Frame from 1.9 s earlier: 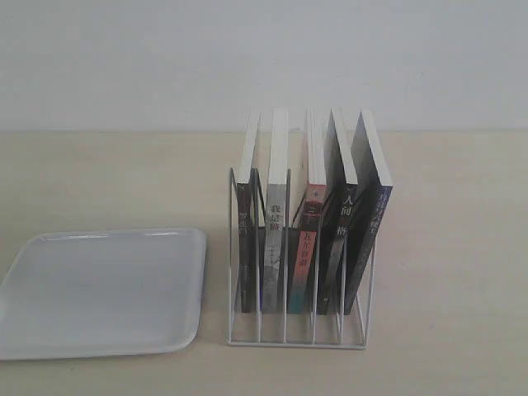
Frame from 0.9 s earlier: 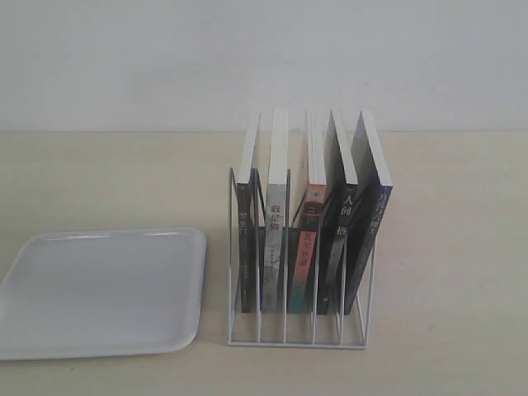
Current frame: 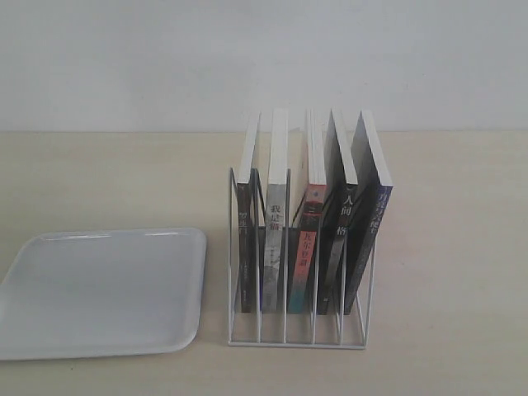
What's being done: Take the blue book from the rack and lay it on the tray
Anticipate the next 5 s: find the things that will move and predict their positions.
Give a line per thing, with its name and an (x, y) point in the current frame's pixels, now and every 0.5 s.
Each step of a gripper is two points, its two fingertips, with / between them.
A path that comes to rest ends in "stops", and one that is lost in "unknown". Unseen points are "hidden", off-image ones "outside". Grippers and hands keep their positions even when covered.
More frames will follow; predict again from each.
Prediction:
thin dark brown book: (248, 213) (248, 213) (248, 213) (248, 213) (248, 213) (248, 213) (249, 213) (249, 204) (248, 191) (251, 151) (247, 156)
robot's right gripper: outside (467, 13)/(486, 20) (292, 49)/(315, 48) (225, 102)/(245, 101) (217, 125)/(263, 121) (227, 145)/(249, 143) (230, 152)/(253, 150) (231, 163)/(254, 160) (234, 139)/(244, 138) (236, 87)/(248, 86) (228, 90)/(241, 89)

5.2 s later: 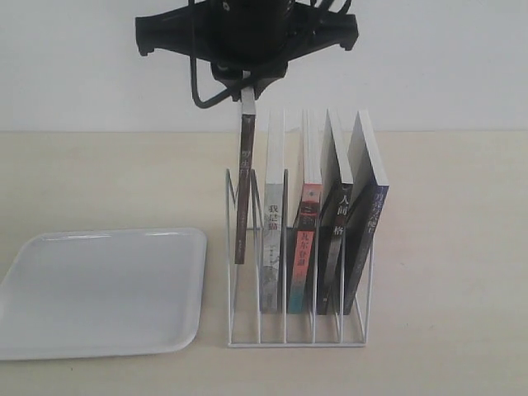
thin dark brown book: (245, 158) (242, 184) (249, 208) (249, 219) (249, 225) stops
red and teal book: (305, 212) (305, 212) (310, 212) (310, 212) (310, 212) (310, 212) (310, 212) (309, 212) (311, 208) (313, 195) (315, 181)
robot's right gripper: (227, 92)/(240, 92) (224, 121)/(235, 120) (236, 150)/(247, 150) (215, 150)/(267, 144) (249, 22)/(287, 21) (309, 126)/(344, 122) (295, 149)/(328, 145) (286, 160)/(317, 156) (295, 164)/(313, 161) (299, 94)/(319, 93) (301, 89)/(321, 89)

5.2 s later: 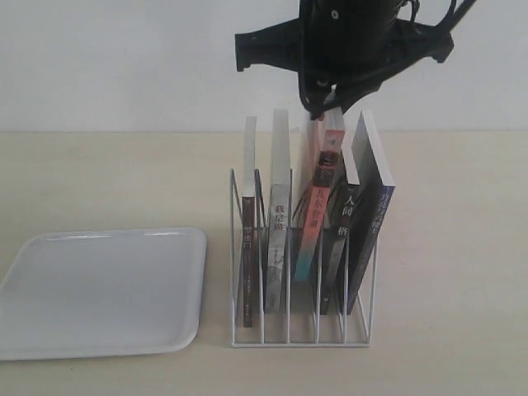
red and teal book: (315, 176) (315, 193) (314, 212) (315, 225) stops
robot's right gripper: (304, 111)/(324, 109) (306, 140)/(325, 139) (301, 159)/(320, 158) (289, 164)/(334, 161) (268, 84)/(322, 80) (306, 29)/(342, 25) (356, 108)/(404, 102) (355, 152)/(401, 146) (351, 149)/(395, 144) (352, 161)/(382, 157) (356, 158)/(369, 158)

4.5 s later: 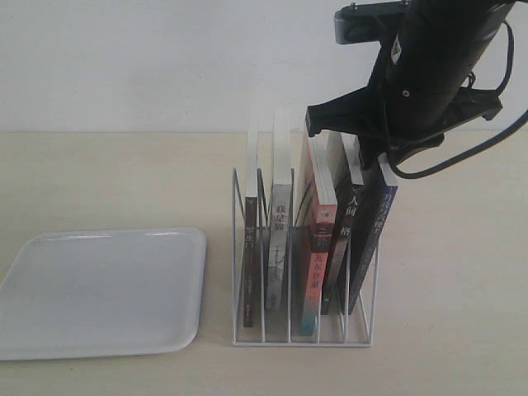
blue book: (370, 212) (368, 211) (365, 209) (364, 208) (366, 209) (366, 210) (366, 209) (367, 207) (365, 206) (363, 203) (370, 184)
robot's right gripper: (352, 161)/(382, 157) (356, 158)/(369, 158) (354, 160)/(366, 160) (350, 159)/(363, 158) (354, 174)/(368, 173) (346, 174)/(377, 173) (352, 177)/(378, 176) (354, 175)/(392, 173) (342, 171)/(379, 170) (350, 173)/(361, 173) (357, 148)/(369, 148)

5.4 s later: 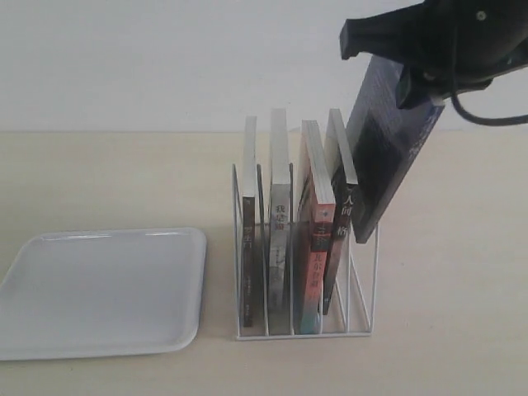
blue book: (388, 144) (412, 59) (371, 23) (255, 7) (157, 54) (166, 121) (182, 170) (162, 197) (159, 212) (155, 214) (155, 216)
robot's right gripper: (392, 96)/(405, 96) outside outside outside outside (161, 88)/(176, 85) (151, 120)/(165, 118) (134, 161)/(147, 159) (135, 171)/(147, 170) (132, 174)/(144, 172) (124, 163)/(137, 161)

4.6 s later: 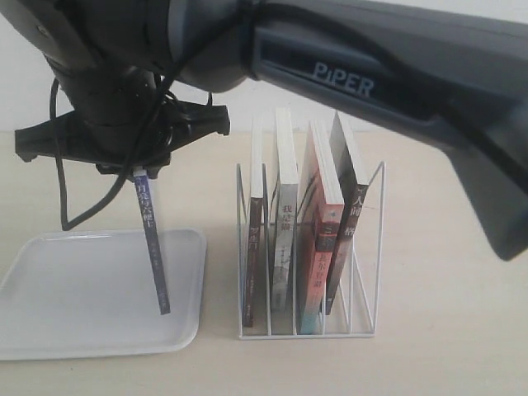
blue book: (153, 215) (155, 216) (163, 225) (166, 228) (166, 231) (146, 237) (113, 263) (90, 289) stops
robot's right gripper: (128, 173)/(141, 171) (128, 169)/(141, 168) (136, 182)/(149, 180) (131, 183)/(149, 180) (110, 187)/(165, 180) (82, 184)/(139, 180) (38, 155)/(100, 154) (22, 101)/(91, 103) outside outside (474, 179)/(475, 179)

